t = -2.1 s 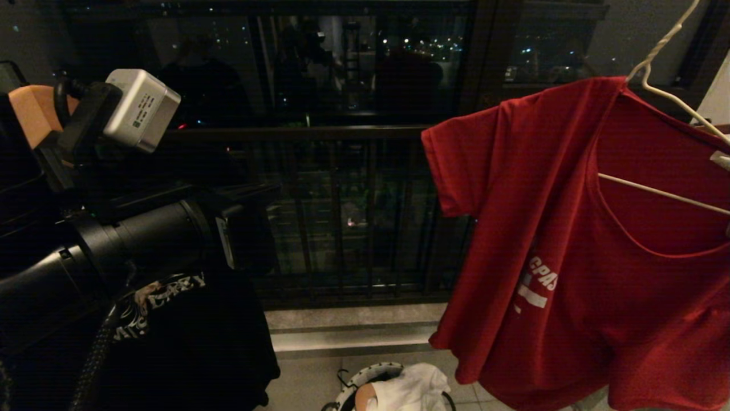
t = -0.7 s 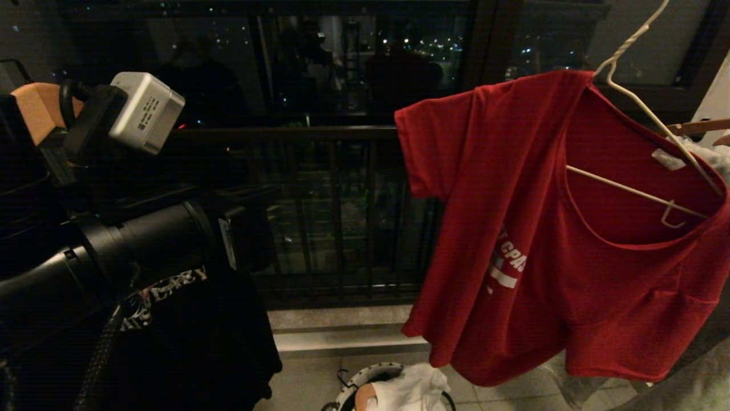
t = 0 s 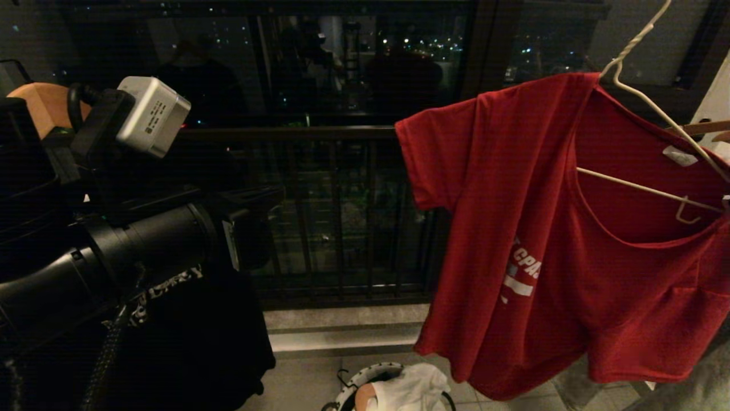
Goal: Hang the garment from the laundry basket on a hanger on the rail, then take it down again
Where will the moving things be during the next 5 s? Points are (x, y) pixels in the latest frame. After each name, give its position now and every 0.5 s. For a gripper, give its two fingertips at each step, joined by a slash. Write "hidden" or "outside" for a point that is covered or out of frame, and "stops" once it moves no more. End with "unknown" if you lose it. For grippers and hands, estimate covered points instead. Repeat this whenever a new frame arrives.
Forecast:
red T-shirt: (569, 234) (556, 227) (570, 237) (567, 234) (564, 231) (562, 229) (576, 238) (579, 239) (574, 236) (565, 232) (554, 229)
white wire hanger: (607, 121) (606, 119) (623, 123) (619, 123) (616, 122) (613, 121) (627, 124) (633, 125) (625, 122) (608, 118) (592, 115)
robot's right gripper: outside (693, 199)/outside (696, 203)/outside (717, 202)/outside (721, 219)/outside (727, 225)/outside outside outside outside outside outside

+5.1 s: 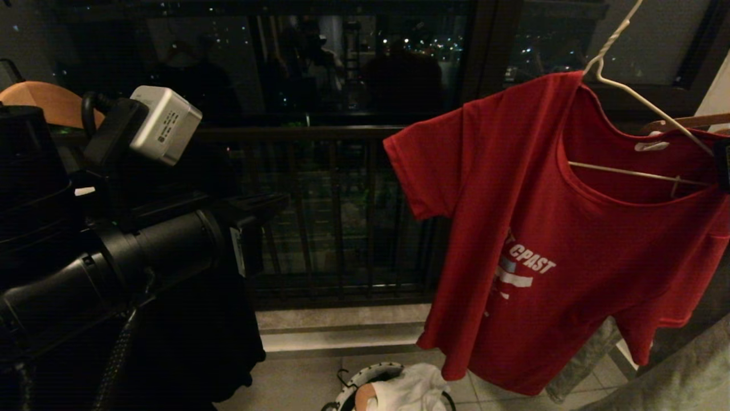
red T-shirt: (552, 228) (558, 225) (571, 225) (583, 229) (577, 223) (569, 217) (566, 216) (568, 216) (570, 214) (579, 208) (578, 206)
white wire hanger: (590, 114) (599, 115) (617, 118) (629, 119) (617, 116) (604, 115) (603, 115) (609, 116) stops
robot's left gripper: (287, 196)/(289, 197) (289, 199)/(292, 200) (291, 203)/(294, 204) (295, 206)/(298, 207) (293, 204)/(295, 205) (294, 214)/(297, 215) (288, 195)/(290, 196) (279, 186)/(282, 187) stops
robot's right gripper: outside (719, 131)/(721, 131) (711, 109)/(713, 108) (720, 85)/(722, 85) (704, 72)/(706, 71) (686, 63)/(688, 63) (676, 62)/(678, 61) (669, 63)/(671, 63) (669, 63)/(671, 63) (681, 41)/(683, 41) (678, 39)/(680, 39)

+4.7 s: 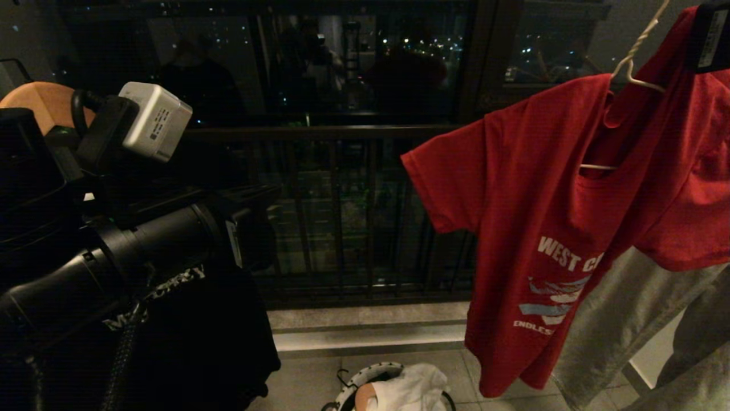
red T-shirt: (584, 203) (573, 209) (561, 212) (556, 220) (570, 227) (597, 237) (601, 248) (593, 246) (605, 246) (606, 239) (578, 231)
white wire hanger: (617, 116) (610, 116) (605, 118) (597, 119) (596, 121) (604, 123) (608, 124) (605, 123) (612, 124) (609, 122) (602, 119)
robot's right gripper: (689, 23)/(691, 22) (668, 48)/(670, 48) (632, 62)/(681, 50) (618, 84)/(699, 63) (632, 83)/(728, 60) (661, 56)/outside (649, 72)/outside (642, 78)/outside (649, 81)/outside (667, 80)/outside (679, 87)/outside

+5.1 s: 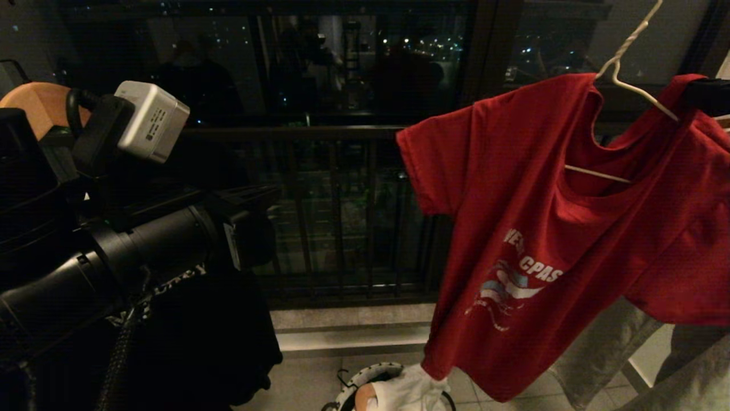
red T-shirt: (574, 229) (567, 234) (571, 233) (577, 237) (582, 241) (591, 249) (600, 257) (606, 264) (602, 263) (582, 264) (579, 258)
white wire hanger: (601, 119) (617, 120) (624, 121) (612, 123) (600, 124) (602, 126) (604, 128) (606, 129) (606, 130) (609, 130) (597, 128)
robot's left gripper: (279, 187)/(282, 188) (277, 185)/(280, 186) (279, 186)/(282, 187) (284, 192)/(286, 193) (286, 192)/(288, 193) (286, 194)/(289, 195) (293, 203)/(295, 204) (297, 208)/(300, 209) stops
robot's right gripper: (679, 86)/outside (696, 86)/outside (698, 94)/outside (715, 107)/outside (683, 144)/outside (680, 124)/outside (683, 128)/outside (699, 103)/outside (669, 112)/outside (639, 114)/(713, 78) (643, 115)/(721, 79)

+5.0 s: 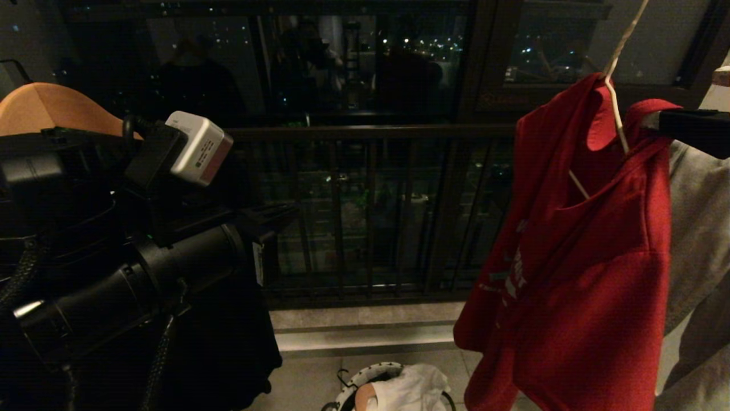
red T-shirt: (579, 258) (578, 248) (576, 238) (573, 232) (566, 235) (564, 237) (560, 235) (558, 232) (563, 237) (566, 240) (568, 243)
white wire hanger: (597, 128) (604, 125) (612, 122) (617, 121) (618, 124) (609, 123) (598, 120) (598, 117) (606, 114) (609, 116) (612, 119)
robot's left gripper: (298, 207)/(300, 208) (298, 206)/(300, 207) (296, 204)/(299, 205) (297, 204)/(299, 205) (298, 206)/(301, 207) (299, 206)/(301, 207) (299, 207)/(301, 208) (301, 209)/(303, 210) (304, 213)/(306, 214) (309, 218)/(311, 220) (313, 223)/(315, 224)
robot's right gripper: (643, 115)/(721, 79) (690, 106)/outside (722, 115)/outside outside (721, 137)/outside (727, 170)/outside (707, 180)/outside (717, 156)/outside (715, 124)/outside (720, 114)/outside (729, 112)/outside

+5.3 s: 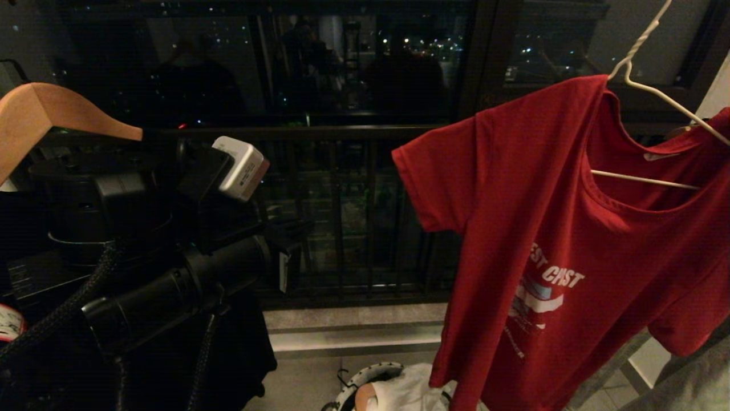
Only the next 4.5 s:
red T-shirt: (570, 245) (578, 248) (583, 248) (587, 247) (591, 245) (587, 240) (582, 244) (580, 244) (580, 243) (585, 240)
robot's left gripper: (314, 222)/(316, 223) (313, 221)/(315, 222) (343, 228)/(346, 229) (452, 153)/(455, 154) (568, 111)/(572, 111) (611, 179)/(614, 180) (621, 201)/(625, 203) (670, 209)/(674, 211) (685, 206)/(690, 208) outside
robot's right gripper: outside outside outside outside outside outside outside outside (726, 103)/outside (723, 104)/outside

